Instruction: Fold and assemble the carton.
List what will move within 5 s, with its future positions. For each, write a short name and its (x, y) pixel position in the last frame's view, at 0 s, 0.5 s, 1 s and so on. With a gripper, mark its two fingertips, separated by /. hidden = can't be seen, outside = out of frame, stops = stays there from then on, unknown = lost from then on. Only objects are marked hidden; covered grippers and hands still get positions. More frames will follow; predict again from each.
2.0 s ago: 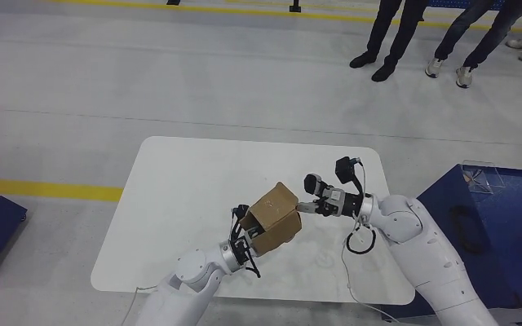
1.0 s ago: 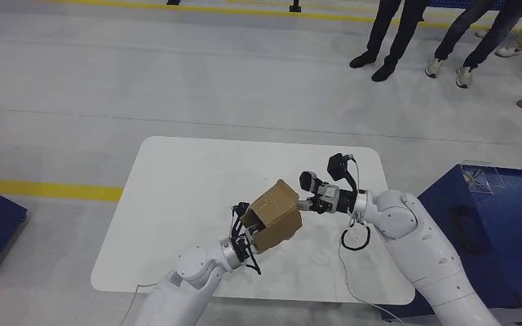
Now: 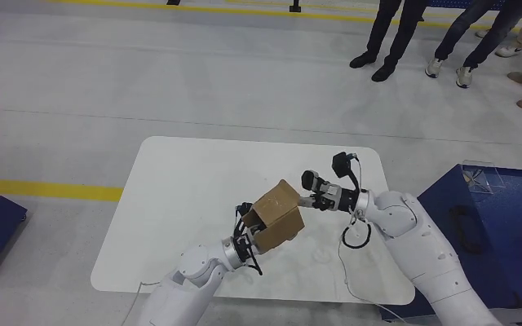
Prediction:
brown cardboard carton: (275, 216) (275, 216) (286, 200) (280, 210) (273, 220) (267, 229) stops
robot's left gripper: (297, 219)/(297, 219) (297, 220)/(297, 219) (307, 208)/(307, 208) (280, 235)/(279, 234) (272, 243)/(272, 242) (301, 231)/(268, 198) (292, 245)/(267, 197) (278, 248)/(262, 201) (252, 280)/(263, 234) (252, 276)/(265, 231) (256, 274)/(268, 229)
robot's right gripper: (293, 202)/(302, 178) (337, 171)/(332, 158) (337, 171)/(331, 158) (337, 171)/(331, 158) (337, 171)/(331, 158) (337, 171)/(331, 158) (337, 171)/(331, 158) (319, 171)/(323, 162) (281, 206)/(306, 192) (273, 222)/(299, 203) (270, 217)/(297, 199)

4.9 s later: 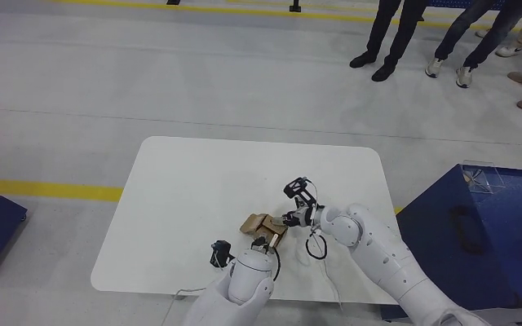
brown cardboard carton: (267, 231) (267, 233) (264, 233) (260, 230) (257, 227) (254, 224) (254, 224) (254, 224) (254, 224) (252, 225) (254, 221)
robot's left gripper: (252, 274)/(264, 230) (260, 253)/(263, 209) (257, 247)/(252, 205) (261, 245)/(253, 204) (266, 251)/(258, 209) (270, 252)/(261, 211) (246, 232)/(217, 214) (242, 240)/(221, 219) (239, 240)/(223, 220) (234, 233)/(214, 215) (228, 219)/(202, 209)
robot's right gripper: (270, 222)/(297, 203) (287, 229)/(311, 207) (291, 250)/(313, 225) (281, 235)/(305, 211) (271, 214)/(298, 193) (273, 207)/(301, 189) (273, 190)/(304, 170) (263, 202)/(293, 176) (255, 209)/(284, 180) (252, 213)/(280, 184) (252, 213)/(280, 184)

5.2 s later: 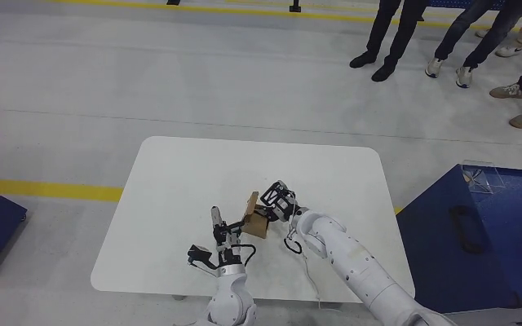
brown cardboard carton: (255, 219) (256, 218) (256, 217) (256, 215) (261, 218) (269, 221) stops
robot's left gripper: (235, 219)/(212, 208) (241, 221)/(221, 206) (233, 221)/(212, 203) (230, 196)/(210, 179) (233, 201)/(230, 175) (252, 224)/(252, 200) (257, 230)/(244, 211) (264, 246)/(253, 227) (259, 242)/(249, 225) (261, 235)/(248, 218) (249, 227)/(240, 214)
robot's right gripper: (254, 211)/(281, 183) (263, 205)/(292, 178) (262, 206)/(290, 178) (278, 203)/(309, 181) (280, 202)/(310, 180) (282, 199)/(313, 177) (280, 195)/(311, 173) (274, 206)/(305, 180) (270, 213)/(299, 185) (268, 215)/(297, 187) (268, 217)/(296, 187)

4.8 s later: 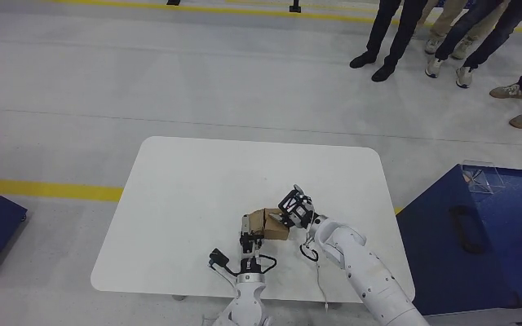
brown cardboard carton: (272, 224) (268, 222) (275, 225) (288, 226) (296, 229) stops
robot's left gripper: (255, 232)/(244, 216) (245, 218)/(237, 207) (252, 212)/(245, 204) (262, 220)/(256, 209) (280, 230)/(270, 221) (275, 241)/(289, 226) (276, 241)/(288, 224) (282, 241)/(293, 226) stops
robot's right gripper: (268, 216)/(297, 187) (267, 219)/(295, 189) (273, 213)/(302, 185) (295, 201)/(328, 176) (304, 196)/(338, 177) (309, 208)/(339, 186) (306, 211)/(336, 189) (301, 213)/(333, 191) stops

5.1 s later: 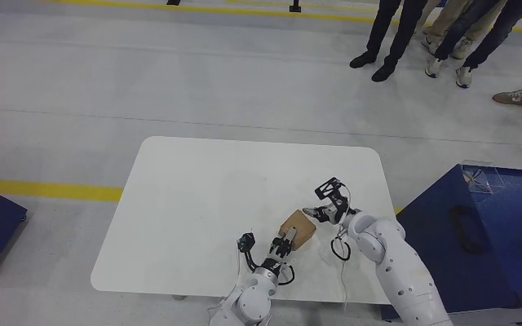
robot's left gripper: (280, 244)/(294, 227) (282, 241)/(295, 225) (283, 237)/(293, 225) (283, 238)/(294, 226) (283, 238)/(295, 225) (284, 236)/(295, 224) (283, 236)/(295, 224) (283, 237)/(296, 224) (282, 238)/(295, 225) (282, 239)/(296, 225) (279, 231)/(298, 221)

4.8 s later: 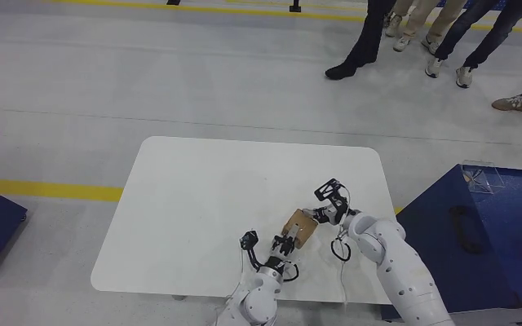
brown cardboard carton: (300, 229) (297, 230) (294, 232) (293, 232) (297, 229) (299, 226) (291, 235) stops
robot's left gripper: (283, 238)/(297, 224) (274, 223)/(312, 243) (263, 226)/(302, 249) (269, 228)/(307, 249) (283, 230)/(304, 240) (285, 229)/(294, 228) (269, 249)/(282, 233) (279, 224)/(310, 238) (300, 226)/(300, 226) stops
robot's right gripper: (301, 212)/(332, 190) (299, 213)/(329, 191) (287, 213)/(314, 188) (291, 212)/(320, 189) (294, 209)/(323, 187) (310, 192)/(341, 178) (303, 197)/(334, 181) stops

